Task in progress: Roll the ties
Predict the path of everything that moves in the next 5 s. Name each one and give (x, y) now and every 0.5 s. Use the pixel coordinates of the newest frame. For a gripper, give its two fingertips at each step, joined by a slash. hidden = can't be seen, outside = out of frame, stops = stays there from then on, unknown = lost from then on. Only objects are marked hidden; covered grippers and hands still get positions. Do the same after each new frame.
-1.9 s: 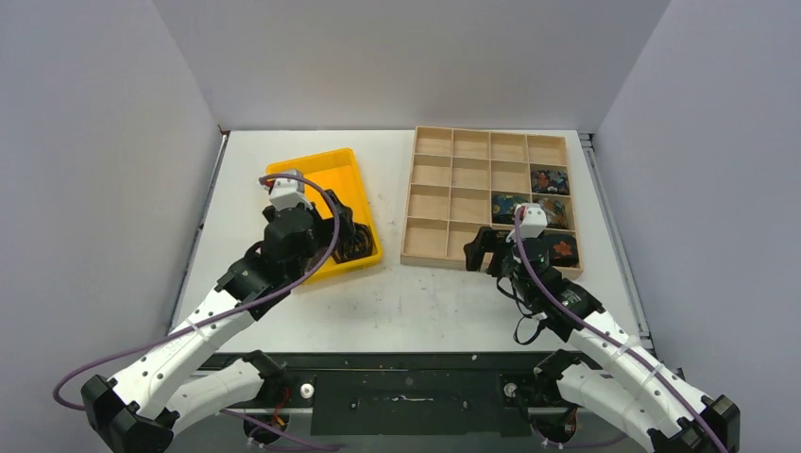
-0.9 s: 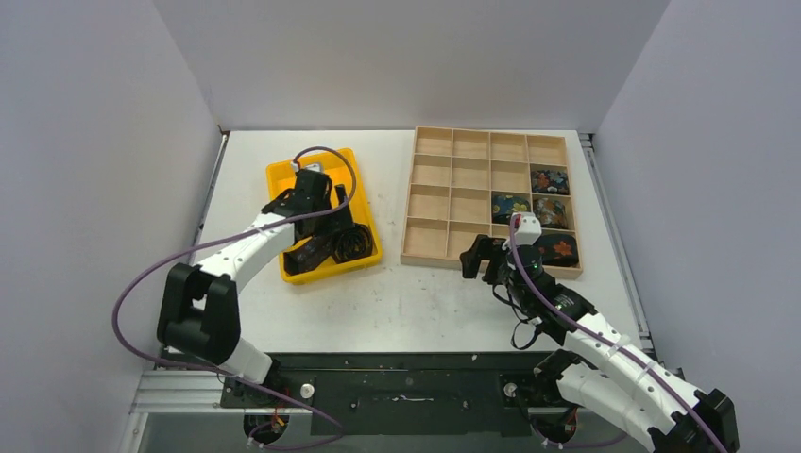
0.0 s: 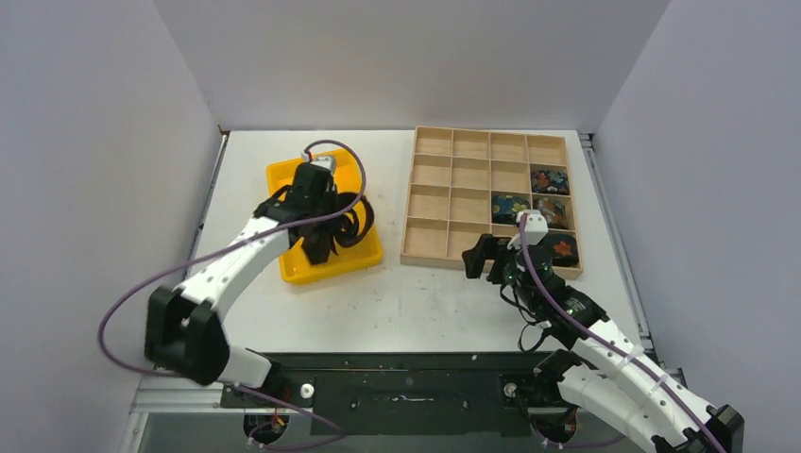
dark floral tie: (333, 225) (385, 285) (415, 308) (414, 308) (412, 307) (412, 307) (413, 300) (424, 255) (467, 222) (427, 229) (411, 249)
robot's left gripper: (335, 223)/(340, 223) (380, 260)/(382, 263) (385, 286)/(417, 312) (350, 309)/(376, 312) (344, 313)/(366, 310) (342, 317)/(365, 314) (345, 319)/(368, 317) (340, 310)/(363, 307) (329, 241)/(356, 257) (383, 259)/(402, 301) (395, 253)/(408, 310)
robot's right gripper: (463, 253)/(498, 253) (486, 232)/(522, 228) (476, 248)/(511, 245) (430, 299)/(460, 286) (410, 334)/(436, 311) (413, 306)/(446, 286) (410, 312)/(437, 293) (423, 266)/(426, 264) (481, 163)/(484, 158) (416, 168)/(418, 163) (408, 189)/(407, 183)

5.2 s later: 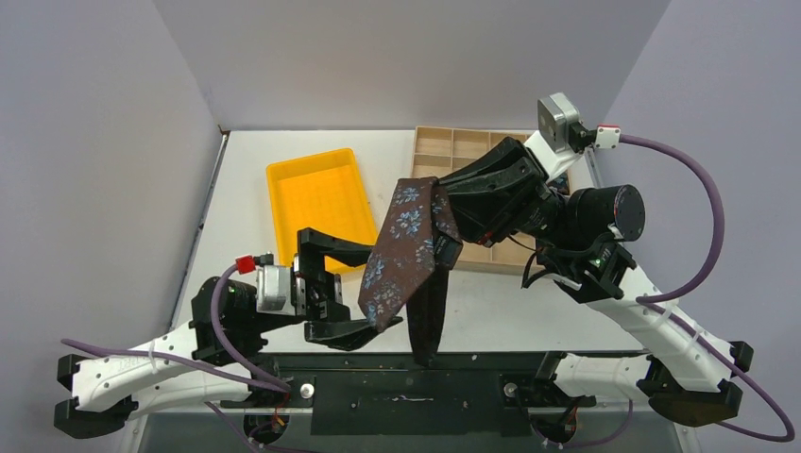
dark floral tie: (412, 257) (416, 272) (425, 272) (438, 286) (449, 294) (446, 300) (441, 305) (440, 308) (445, 312) (448, 317) (461, 321)
robot's left gripper: (396, 249)/(405, 313) (450, 269)/(450, 280) (422, 299)/(423, 302) (428, 307)/(429, 308) (440, 321)/(441, 323) (431, 347)/(432, 349) (420, 363)/(421, 365) (413, 365)/(414, 367) (421, 365)/(423, 366) (424, 365)/(425, 366) (432, 360)/(433, 362)
robot's right gripper: (411, 197)/(408, 191) (401, 205)/(398, 199) (467, 220)/(469, 218) (495, 259)/(498, 260) (524, 255)/(551, 273) (507, 258)/(540, 275) (476, 271)/(497, 275) (466, 279)/(472, 280) (488, 288)/(491, 290) (470, 284)/(473, 285) (495, 296)/(498, 297)

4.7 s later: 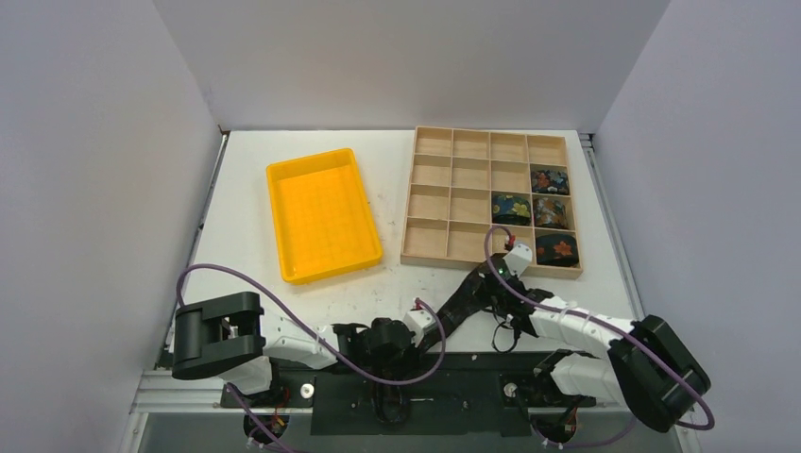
dark floral tie: (449, 317) (471, 324) (473, 325) (475, 326) (474, 326) (472, 326) (471, 325) (470, 325) (460, 327) (450, 323) (438, 312)
robot's left gripper: (420, 364)/(421, 365) (446, 359)/(447, 361) (444, 358)/(445, 360) (438, 358)/(439, 360) (448, 329)/(456, 339) (394, 312)/(425, 331) (351, 328)/(379, 330) (365, 322)/(368, 323) (334, 308)/(335, 308) (305, 298)/(307, 296) (297, 316)/(298, 314)
robot's right gripper: (478, 284)/(481, 285) (493, 298)/(496, 300) (496, 282)/(499, 284) (510, 302)/(512, 304) (508, 277)/(521, 287) (483, 271)/(506, 280) (448, 294)/(469, 294) (448, 292)/(471, 290) (467, 296)/(491, 302) (471, 286)/(498, 294) (421, 302)/(444, 291)

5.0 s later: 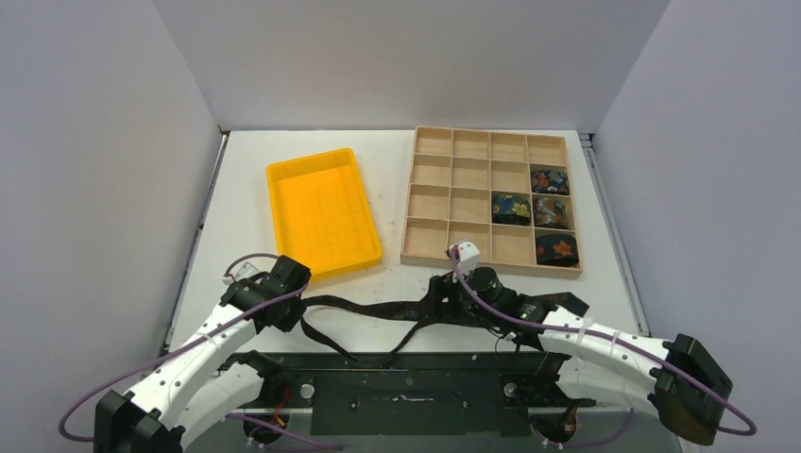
robot's left gripper: (297, 316)/(298, 315) (281, 332)/(282, 330) (278, 331)/(279, 328) (279, 330)/(280, 328) (279, 329)/(280, 327) (279, 328)/(280, 326) (270, 334)/(281, 309) (253, 315)/(268, 293) (327, 281)/(335, 277) (378, 293)/(388, 292) (383, 302)/(392, 301)
robot's right gripper: (420, 303)/(443, 291) (383, 338)/(397, 315) (375, 355)/(381, 340) (363, 364)/(374, 336) (368, 366)/(370, 360) (368, 320)/(370, 317) (362, 314)/(365, 310) (355, 306)/(373, 285) (433, 276)/(457, 271) (485, 280)/(511, 291) (472, 284)/(496, 291)

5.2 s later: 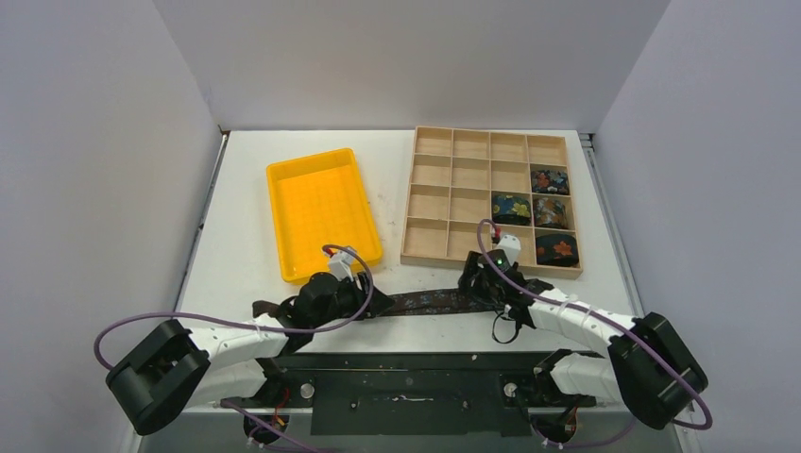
robot's left gripper: (384, 301)/(394, 301) (392, 290)/(418, 293) (392, 297)/(419, 302) (385, 298)/(413, 303) (391, 304)/(397, 304) (385, 303)/(387, 303) (378, 305)/(379, 305) (368, 306)/(372, 307) (369, 300)/(399, 303) (357, 296)/(383, 296) (356, 295)/(382, 295)
robot's right gripper: (460, 282)/(484, 287) (468, 270)/(495, 276) (483, 275)/(509, 284) (484, 276)/(510, 285) (485, 275)/(510, 284) (503, 278)/(526, 290) (525, 284)/(530, 288) (526, 286)/(529, 289) (486, 274)/(508, 283) (500, 272)/(520, 284) (522, 272)/(543, 288)

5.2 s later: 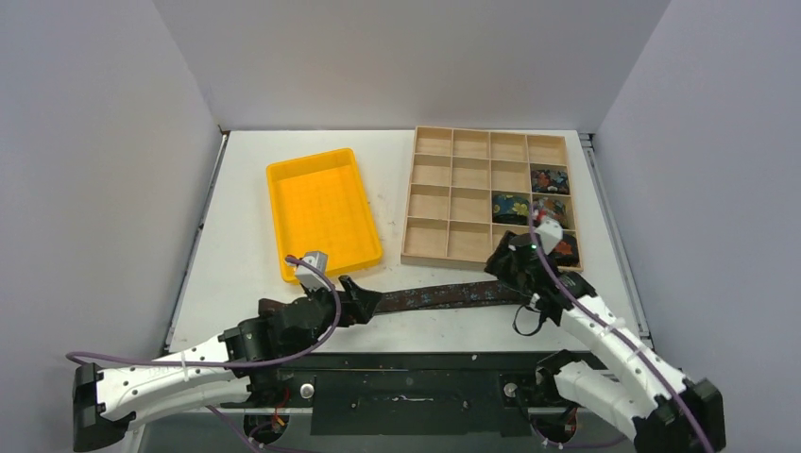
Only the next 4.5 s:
dark floral tie: (432, 298) (441, 300) (450, 301) (460, 304) (478, 312) (482, 317) stops
yellow plastic tray: (324, 214) (324, 214) (324, 214) (324, 214) (324, 214) (324, 214) (323, 207) (321, 187) stops
robot's left gripper: (354, 293)/(380, 293) (355, 298)/(381, 297) (347, 300)/(373, 299) (325, 294)/(352, 290) (324, 295)/(353, 292) (308, 301)/(337, 292) (306, 292)/(324, 279) (307, 263)/(320, 247) (287, 265)/(306, 240) (300, 291)/(321, 267)
robot's right gripper: (488, 263)/(509, 272) (475, 284)/(498, 290) (474, 271)/(497, 276) (427, 304)/(447, 300) (452, 310)/(477, 310) (401, 304)/(422, 294) (410, 312)/(431, 302) (408, 302)/(430, 290) (421, 309)/(451, 296) (392, 297)/(418, 284)

